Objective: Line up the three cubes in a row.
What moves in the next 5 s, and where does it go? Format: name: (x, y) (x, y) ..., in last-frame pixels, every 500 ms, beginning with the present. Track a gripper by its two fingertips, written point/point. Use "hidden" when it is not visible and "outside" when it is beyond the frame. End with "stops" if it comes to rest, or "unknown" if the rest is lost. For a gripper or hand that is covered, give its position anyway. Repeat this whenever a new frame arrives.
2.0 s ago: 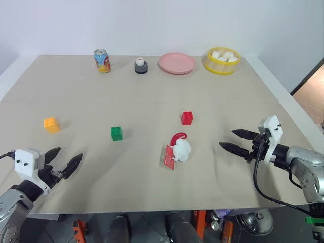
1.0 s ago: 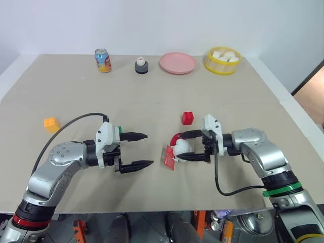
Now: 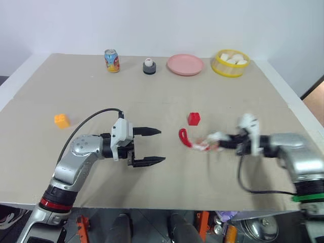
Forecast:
white plush toy with red strap and tag: (210, 140) (261, 117) (251, 118) stops
red cube: (194, 119) (186, 118) (186, 118) (186, 118) (186, 118) (186, 118) (186, 118) (183, 117) (181, 132) (178, 147) (181, 155)
yellow cube: (62, 121) (53, 126) stops
left gripper: (161, 132)/(166, 158) (173, 131)/(176, 157) (171, 130)/(175, 156) (162, 126)/(169, 151) (155, 125)/(165, 148) (152, 126)/(163, 148) (153, 126)/(164, 148) (152, 126)/(163, 148) (139, 138)/(148, 162) (127, 151)/(134, 177) (124, 153)/(131, 180)
right gripper: (216, 138)/(214, 144) (267, 108)/(263, 115) (252, 105)/(241, 112) (225, 109)/(208, 121) (205, 122)/(189, 133) (196, 124)/(180, 132) (193, 117)/(175, 125) (189, 116)/(179, 121) (183, 129)/(176, 138) (178, 142)/(174, 154) (181, 148)/(178, 163)

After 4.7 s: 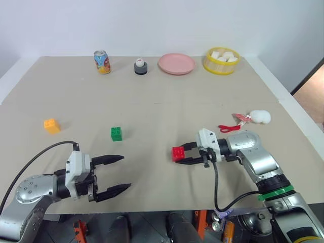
red cube: (178, 154) (183, 155) stops
green cube: (117, 134) (117, 134) (117, 134) (117, 134) (117, 134) (117, 134) (117, 134) (117, 134) (117, 132) (117, 129) (126, 133)
left gripper: (125, 157)/(132, 184) (123, 151)/(131, 178) (122, 145)/(131, 172) (119, 143)/(130, 169) (108, 140)/(122, 162) (93, 142)/(111, 155) (98, 141)/(117, 148) (109, 132)/(128, 139) (110, 130)/(128, 136) (111, 130)/(122, 133) (122, 133)/(130, 140)
right gripper: (178, 148)/(175, 162) (183, 149)/(180, 163) (186, 150)/(183, 164) (181, 147)/(182, 166) (190, 141)/(192, 163) (198, 120)/(197, 141) (183, 101)/(179, 121) (180, 105)/(176, 126) (180, 108)/(177, 130) (180, 109)/(177, 131) (182, 116)/(181, 140)

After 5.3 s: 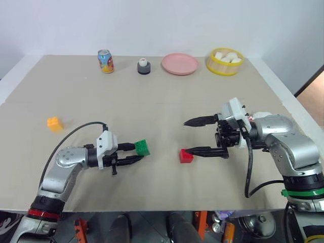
green cube: (142, 148) (151, 150) (154, 154) (152, 159) (156, 154) stops
left gripper: (140, 146)/(144, 156) (149, 147)/(152, 158) (152, 150)/(154, 161) (150, 156)/(152, 167) (154, 151)/(156, 161) (155, 152)/(156, 162) (155, 141)/(156, 164) (129, 143)/(131, 165) (92, 138)/(104, 153) (62, 133)/(83, 140) (48, 126)/(74, 128)
right gripper: (183, 124)/(184, 151) (200, 131)/(199, 157) (199, 129)/(198, 155) (196, 129)/(196, 154) (196, 128)/(195, 153) (195, 127)/(194, 152) (195, 127)/(194, 152) (195, 123)/(194, 147) (180, 115)/(178, 140) (163, 108)/(158, 133) (154, 104)/(149, 128)

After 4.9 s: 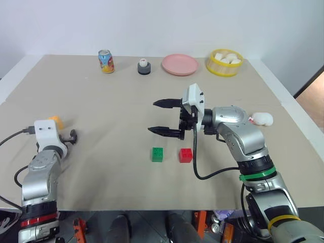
yellow cube: (53, 126) hidden (54, 124) (94, 108) (120, 136) (132, 148) (137, 151) (134, 155) (129, 154) stops
left gripper: (48, 127)/(73, 130) (48, 121)/(74, 123) (49, 125)/(64, 126) (88, 109)/(99, 114) (118, 136)/(122, 144) (130, 145)/(132, 155) (135, 148)/(137, 159) (132, 151)/(133, 162) (128, 150)/(129, 163) (130, 146)/(128, 168) (104, 135)/(111, 154)
right gripper: (153, 104)/(148, 129) (157, 104)/(151, 128) (158, 104)/(152, 128) (172, 106)/(167, 130) (187, 111)/(184, 137) (193, 123)/(191, 150) (195, 130)/(194, 158) (194, 130)/(192, 157) (194, 128)/(192, 155) (194, 127)/(192, 154) (208, 122)/(202, 144)

